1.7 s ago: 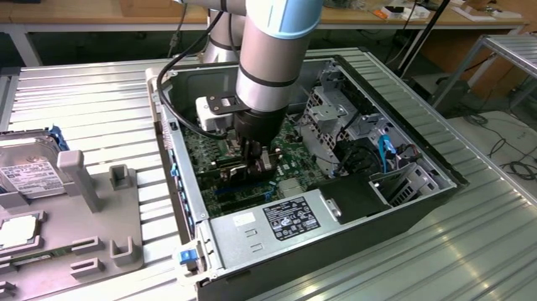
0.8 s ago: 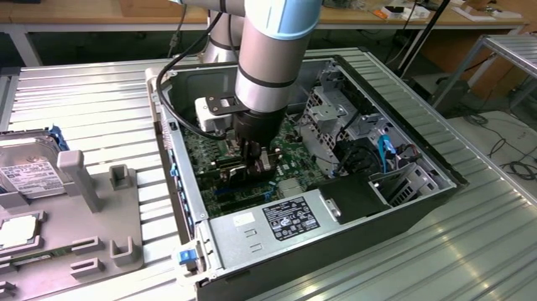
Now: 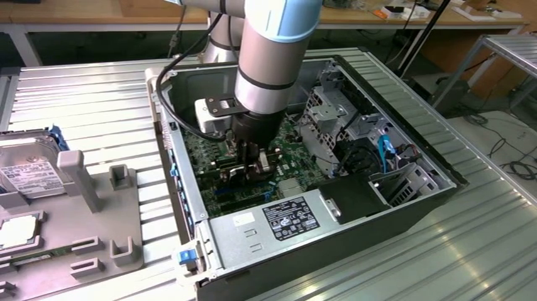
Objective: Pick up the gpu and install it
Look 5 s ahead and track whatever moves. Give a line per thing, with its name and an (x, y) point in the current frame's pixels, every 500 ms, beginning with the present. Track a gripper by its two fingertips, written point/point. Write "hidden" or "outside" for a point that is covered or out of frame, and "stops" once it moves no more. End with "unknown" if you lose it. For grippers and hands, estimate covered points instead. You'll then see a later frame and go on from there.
gripper: (241, 166)/(246, 179) (241, 162)/(247, 178) (243, 150)/(250, 167) (245, 157)/(247, 160) (246, 158)/(246, 159) (246, 158)/(246, 159) (246, 158)/(246, 159) (246, 158)/(246, 159) (245, 161)/(246, 161) (244, 166)/(244, 166) (243, 166)/(243, 166)

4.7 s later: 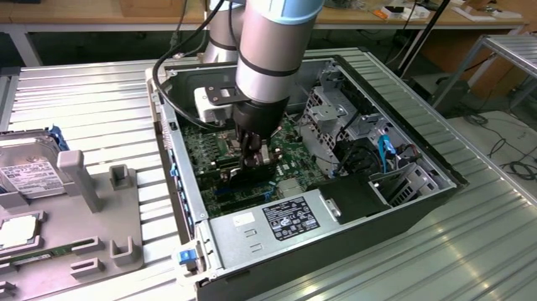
gripper: (244, 167)/(244, 167) (243, 162)/(244, 162) (242, 154)/(242, 154) (230, 153)/(230, 154) (211, 157)/(211, 157) (197, 160)/(197, 160) (195, 163)/(195, 163) (195, 164)/(195, 164) (195, 166)/(195, 166) (195, 165)/(195, 165) (196, 157)/(196, 157)

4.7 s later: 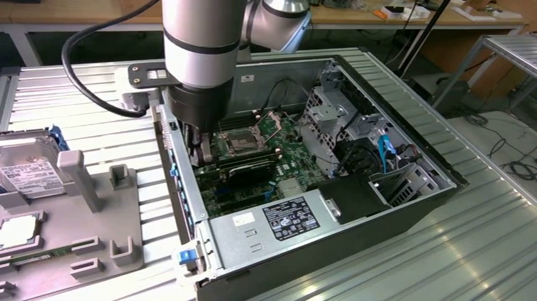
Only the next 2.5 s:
gripper: (195, 163)/(195, 163) (201, 154)/(201, 155) (213, 151)/(213, 151) (229, 146)/(229, 146) (240, 143)/(240, 143) (240, 143)/(240, 143)

